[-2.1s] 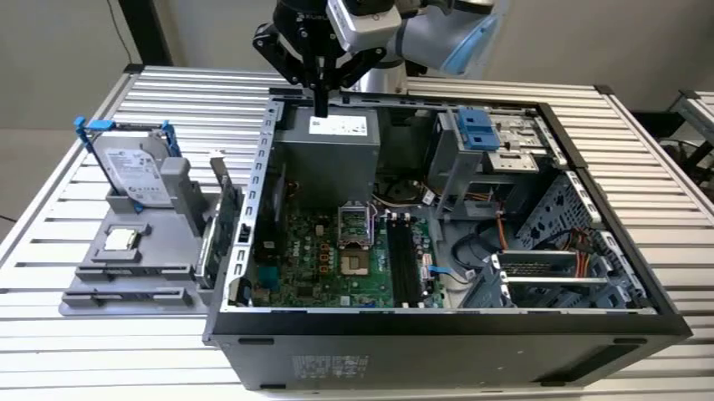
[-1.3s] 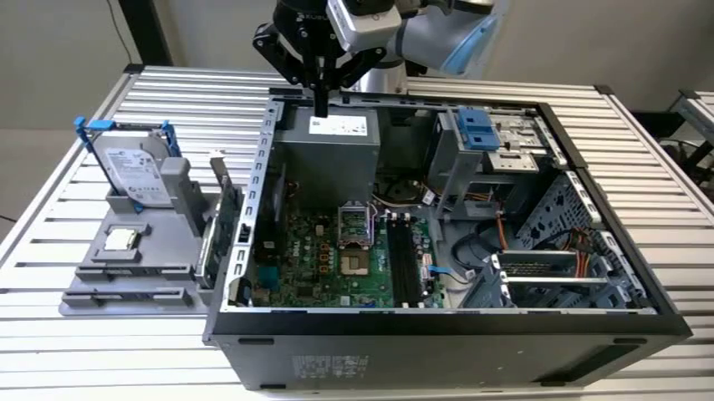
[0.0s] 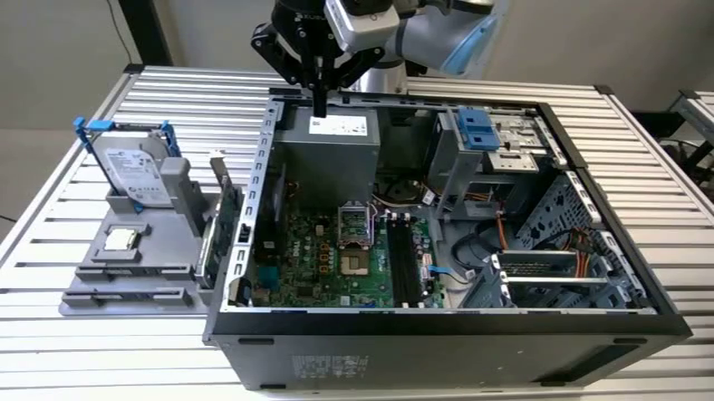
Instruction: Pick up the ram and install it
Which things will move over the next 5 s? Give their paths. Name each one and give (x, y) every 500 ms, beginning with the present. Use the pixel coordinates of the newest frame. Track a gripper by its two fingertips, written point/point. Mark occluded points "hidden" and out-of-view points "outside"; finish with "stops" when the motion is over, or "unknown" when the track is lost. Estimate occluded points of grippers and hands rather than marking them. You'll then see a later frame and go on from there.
gripper: (321, 116)/(321, 116) (318, 116)/(318, 116) (314, 116)/(314, 116) (310, 116)/(310, 116) (309, 117)/(309, 117) (308, 117)/(308, 117) (308, 117)/(308, 117) (307, 117)/(307, 117) (305, 117)/(305, 117) stops

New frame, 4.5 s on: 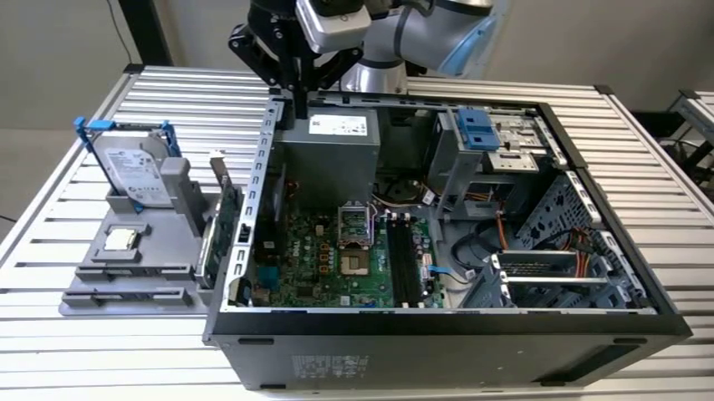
gripper: (303, 117)/(303, 117) (301, 117)/(301, 117) (295, 117)/(295, 117) (287, 117)/(287, 117) (282, 117)/(282, 117) (275, 117)/(275, 117) (269, 117)/(269, 117) (265, 117)/(265, 117) (260, 117)/(260, 117) (255, 117)/(255, 117) (252, 117)/(252, 117)

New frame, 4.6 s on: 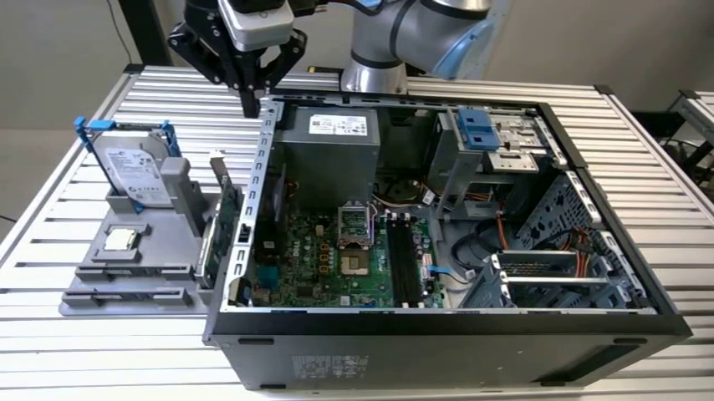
gripper: (255, 117)/(255, 117) (251, 117)/(251, 117) (246, 116)/(246, 116) (241, 117)/(241, 117) (237, 117)/(237, 117) (230, 117)/(230, 117) (221, 117)/(221, 117) (212, 116)/(212, 116) (204, 116)/(204, 116) (197, 116)/(197, 116) (189, 116)/(189, 116)

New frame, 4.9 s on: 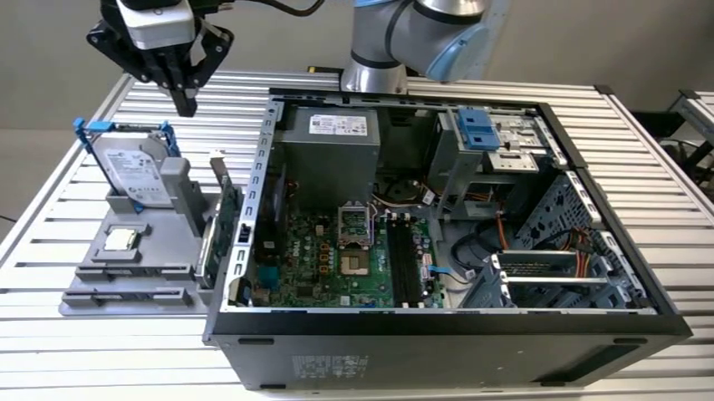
gripper: (191, 116)/(191, 116) (184, 116)/(184, 116) (175, 116)/(175, 116) (164, 116)/(164, 116) (153, 116)/(153, 116) (140, 116)/(140, 116) (129, 115)/(129, 115) (119, 115)/(119, 115) (109, 115)/(109, 115) (104, 115)/(104, 115) (102, 115)/(102, 115)

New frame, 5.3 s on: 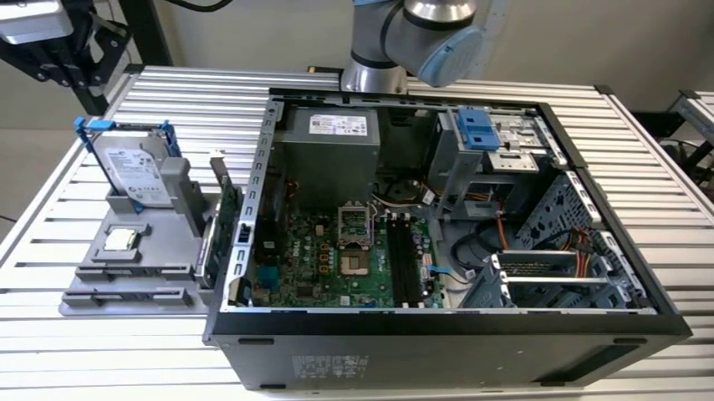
gripper: (102, 115)/(102, 115) (97, 119)/(97, 119) (89, 126)/(89, 126) (82, 134)/(82, 134) (75, 138)/(75, 138) (71, 142)/(71, 142) (65, 150)/(65, 150) (59, 159)/(59, 159) (52, 170)/(52, 170) (47, 178)/(47, 178) (43, 186)/(43, 186)

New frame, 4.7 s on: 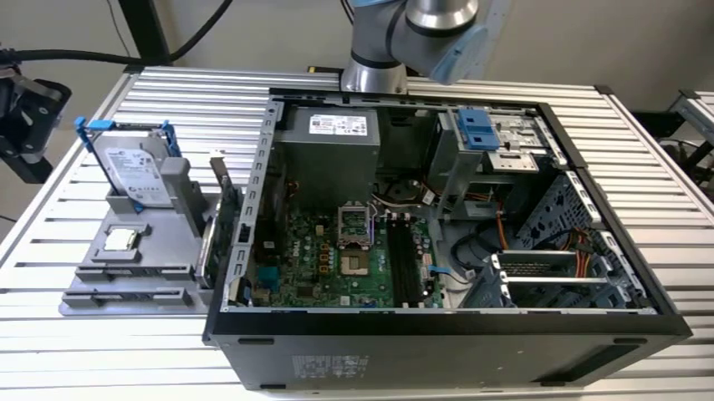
gripper: (46, 182)/(46, 182) (42, 188)/(42, 188) (40, 192)/(40, 192) (39, 193)/(39, 193) (39, 193)/(39, 193) (39, 193)/(39, 193) (38, 193)/(38, 193) (36, 193)/(36, 193) stops

